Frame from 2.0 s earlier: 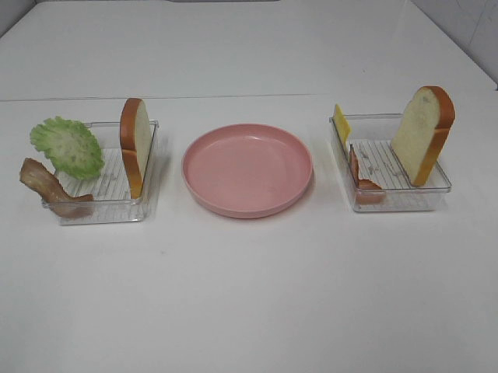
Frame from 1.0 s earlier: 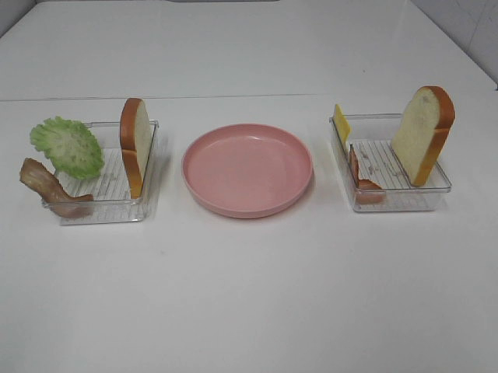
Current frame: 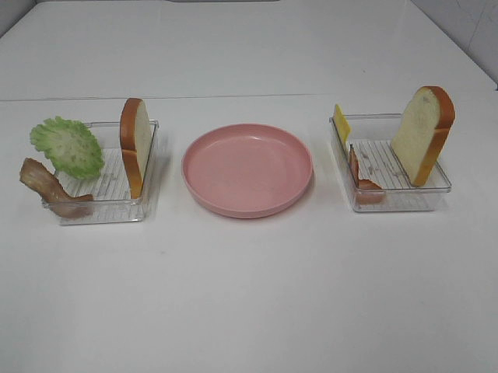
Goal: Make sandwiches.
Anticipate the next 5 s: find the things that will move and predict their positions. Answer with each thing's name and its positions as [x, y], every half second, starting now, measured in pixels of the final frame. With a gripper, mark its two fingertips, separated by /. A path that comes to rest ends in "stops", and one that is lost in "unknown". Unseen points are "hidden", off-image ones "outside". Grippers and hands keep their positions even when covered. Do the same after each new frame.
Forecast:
bread slice: [135, 148] [135, 148] [135, 148] [135, 148] [135, 148] [135, 148] [135, 148] [135, 144] [132, 134] [163, 99] [235, 111]
left gripper: outside outside outside [4, 73]/[40, 70] [58, 95]/[132, 95] [95, 120]/[163, 123] [108, 128]/[161, 131] [117, 123]/[150, 127] [114, 105]/[142, 112] [141, 64]/[166, 71] [208, 83]/[231, 86]

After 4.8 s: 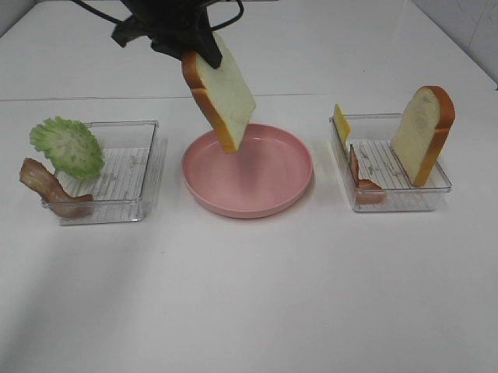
bread slice: [219, 93] [257, 138] [264, 149] [263, 156] [254, 164] [249, 172] stops
left gripper: [193, 63]/[217, 67] [230, 113]/[253, 114] [237, 125]/[260, 124] [230, 134]/[266, 127] [199, 124]/[251, 114] [158, 96]/[211, 91] [76, 69]/[132, 62] [18, 70]/[74, 60] [21, 105]/[75, 95] [25, 139]/[75, 131] [44, 131]/[63, 132]

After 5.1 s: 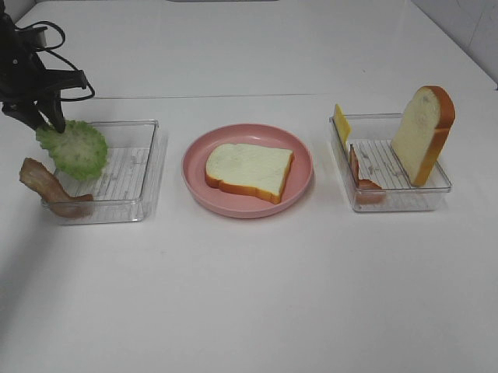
green lettuce leaf: [73, 148] [78, 145] [127, 99] [187, 65] [263, 81] [277, 129] [261, 147] [246, 156] [240, 161] stops
left gripper: [47, 130]/[61, 132] [57, 126]/[64, 128] [108, 77]/[115, 77] [172, 42]/[178, 40] [251, 60]/[256, 58] [265, 110]/[271, 109] [244, 127]/[250, 126] [218, 131]/[248, 132] [190, 117]/[239, 119] [134, 61]/[188, 64] [53, 12]/[114, 9]

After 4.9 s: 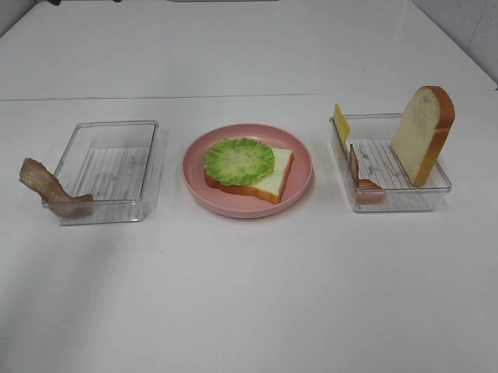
brown bacon strip: [53, 191] [53, 191] [53, 191] [53, 191] [53, 191] [53, 191] [55, 192] [71, 166] [119, 125] [192, 96] [259, 108]
left gripper: [56, 5]/[117, 2] [37, 60]/[89, 56] [18, 115]/[61, 111] [0, 168]/[35, 162] [11, 181]/[57, 175] [26, 182]/[55, 181] [39, 179]/[52, 181] [65, 152]/[73, 153] [115, 111]/[121, 109] [186, 82]/[192, 78] [254, 95]/[259, 92]

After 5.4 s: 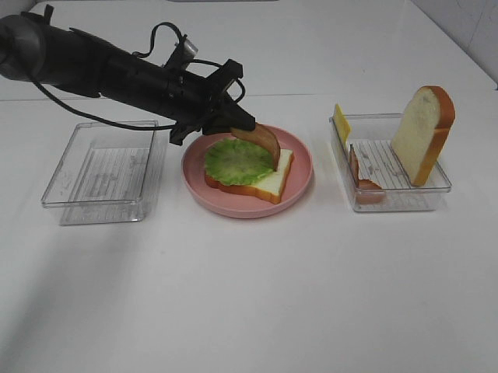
brown bacon strip: [258, 140] [249, 148] [241, 155] [234, 162] stops
left gripper: [249, 130]/[255, 127] [229, 128]/[247, 119] [212, 125]/[244, 109] [192, 119]/[238, 97] [118, 62]/[178, 48] [61, 20]/[132, 9] outside outside outside outside outside

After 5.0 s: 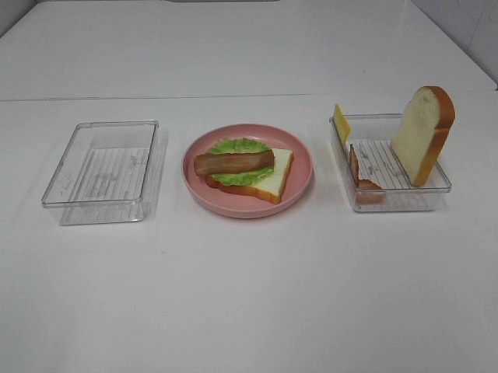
reddish bacon strip: [363, 180] [363, 180] [363, 180] [363, 180] [363, 180] [363, 180] [363, 180] [363, 179] [363, 160] [331, 111] [290, 79]
right gripper: outside outside outside [436, 116]/[494, 123] [382, 109]/[434, 115] [340, 130]/[388, 131] [343, 157]/[380, 155] [348, 165]/[364, 165] [358, 145]/[363, 145] [336, 91]/[341, 92] [300, 55]/[304, 58]

